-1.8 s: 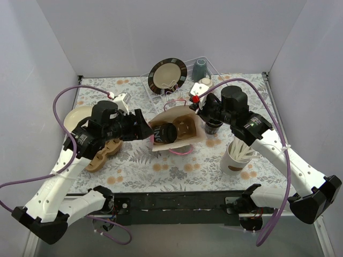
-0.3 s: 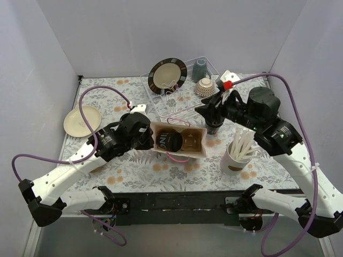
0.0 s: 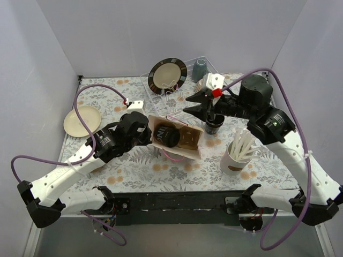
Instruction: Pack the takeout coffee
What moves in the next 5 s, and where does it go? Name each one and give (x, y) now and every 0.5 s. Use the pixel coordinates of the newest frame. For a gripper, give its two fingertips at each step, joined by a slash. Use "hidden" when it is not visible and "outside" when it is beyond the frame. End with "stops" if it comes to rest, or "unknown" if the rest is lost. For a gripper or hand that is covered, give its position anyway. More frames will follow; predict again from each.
paper bag with pink handles: (176, 138) (176, 137) (176, 143) (175, 145) (174, 144) (174, 143) (173, 142) (172, 142) stops
black lidded coffee cup: (167, 135) (168, 139) (170, 140) (169, 140) hidden hidden hidden (163, 138) (162, 137) stops
robot's left gripper: (150, 134)/(150, 134) (151, 141)/(152, 141) (150, 145)/(151, 145) (151, 144)/(152, 145) (152, 146)/(152, 147) (151, 148)/(152, 149) (151, 149)/(151, 150) (151, 148)/(152, 149) (150, 149)/(151, 149) (148, 150)/(149, 150) (147, 151)/(148, 151)
robot's right gripper: (183, 109)/(185, 100) (167, 139)/(164, 132) (173, 148)/(168, 140) (174, 154)/(167, 146) (174, 151)/(167, 143) (177, 144)/(169, 136) (180, 144)/(172, 137) (175, 141)/(167, 133) (171, 140)/(165, 135) (167, 137)/(164, 135) (166, 136)/(164, 134)

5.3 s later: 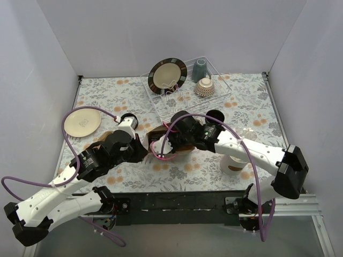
paper bag with pink handles: (171, 140) (182, 149) (180, 148) (176, 145) (173, 143) (171, 141) (169, 141) (171, 144) (174, 145) (166, 135) (169, 139)
black lidded coffee cup: (161, 139) hidden hidden hidden hidden hidden (163, 146) (162, 151) (166, 150) (163, 138) (164, 141)
robot's left gripper: (147, 151)/(148, 151) (154, 144)/(155, 144) (154, 144)/(155, 144) (149, 144)/(150, 144) (147, 144)/(148, 144) (144, 146)/(144, 146) (140, 146)/(146, 145) (144, 142)/(152, 141) (149, 146)/(150, 146) (147, 125)/(147, 125) (152, 138)/(152, 138)
robot's right gripper: (167, 137)/(165, 132) (179, 153)/(176, 138) (179, 148)/(174, 135) (189, 141)/(183, 128) (191, 137)/(186, 124) (190, 136)/(187, 122) (179, 130)/(181, 117) (181, 146)/(183, 134) (175, 142)/(180, 132) (159, 119)/(167, 110) (166, 138)/(175, 130)

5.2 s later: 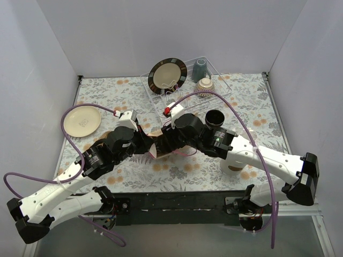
robot's left gripper: (153, 140)/(154, 140) (154, 143)/(155, 143) (153, 146)/(154, 146) (152, 144)/(153, 144) (152, 145)/(153, 145) (153, 145)/(154, 145) (154, 146)/(155, 146) (156, 146)/(157, 146) (156, 148)/(156, 148) (153, 149)/(154, 149) (152, 150)/(153, 151)
robot's right gripper: (166, 140)/(176, 132) (172, 143)/(183, 134) (176, 150)/(182, 138) (177, 150)/(178, 137) (172, 151)/(170, 141) (170, 153)/(166, 144) (171, 152)/(164, 140) (170, 148)/(162, 139) (167, 147)/(158, 139) (163, 142)/(154, 136) (159, 142)/(153, 138)

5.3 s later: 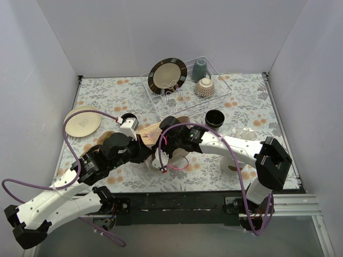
robot's right gripper: (156, 140)/(154, 139) (156, 137)/(156, 137) (162, 140)/(157, 134) (160, 144)/(153, 140) (155, 143)/(153, 141) (155, 141)/(155, 141) (158, 138)/(158, 138) (165, 145)/(157, 141) (164, 146)/(150, 140) (161, 146)/(152, 142) (159, 145)/(153, 142)

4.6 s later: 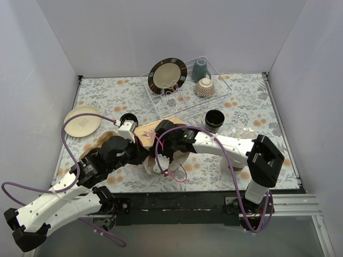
paper bag with pink handles: (162, 145) (163, 145) (165, 145) (168, 145) (171, 145) (170, 145) (169, 145) (167, 146) (162, 149) (157, 152) (155, 154)
black lidded coffee cup: (159, 148) (159, 148) (160, 147) (164, 146) (167, 145) (169, 134) (171, 123) (176, 116) (183, 114) (189, 114) (191, 142)
brown cardboard cup carrier: hidden hidden hidden hidden (168, 145) (167, 145) (165, 144) (163, 144) (160, 145) (156, 146) (155, 147)
robot's left gripper: (150, 152)/(150, 152) (149, 152)/(150, 152) (150, 151)/(150, 151) (150, 148)/(150, 148) (149, 146)/(150, 146) (149, 143)/(150, 143) (144, 143)/(145, 143) (139, 142)/(140, 142) (135, 141)/(135, 141) (132, 139)/(133, 139) (132, 138)/(133, 138)
robot's right gripper: (160, 146)/(153, 143) (159, 144)/(153, 141) (161, 146)/(155, 143) (165, 145)/(159, 141) (170, 150)/(165, 144) (172, 151)/(169, 144) (178, 141)/(178, 131) (182, 101)/(187, 95) (188, 93)/(194, 93) (195, 112)/(199, 114) (197, 138)/(201, 140)

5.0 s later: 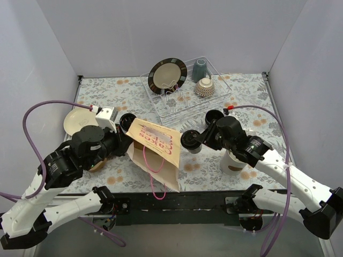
paper bag with pink handles: (155, 154) (159, 155) (164, 154) (163, 154) (156, 155) (152, 158) (147, 163) (145, 164) (146, 164) (148, 165) (150, 165)
black lidded coffee cup: (191, 141) (191, 150) (195, 155) (197, 162) (197, 166) (197, 165) (197, 164) (198, 166) (200, 171) (206, 182) (209, 188)
brown cardboard cup carrier: (155, 147) (159, 148) (162, 149) (161, 149) (156, 149) (152, 152) hidden hidden hidden hidden hidden
robot's left gripper: (132, 138)/(133, 138) (137, 140)/(138, 140) (139, 142)/(140, 142) (138, 142)/(139, 142) (132, 138)/(133, 138) (128, 142)/(129, 143) (126, 144)/(127, 144) (124, 144)/(125, 145) (123, 145)/(124, 145) (126, 147)/(127, 148) (128, 147)/(129, 147)
robot's right gripper: (197, 138)/(201, 140) (197, 146)/(201, 148) (196, 150)/(205, 154) (199, 147)/(206, 149) (183, 152)/(195, 143) (183, 164)/(193, 156) (179, 160)/(191, 154) (185, 164)/(197, 158) (188, 164)/(194, 161) (184, 162)/(196, 157) (194, 176)/(207, 163)

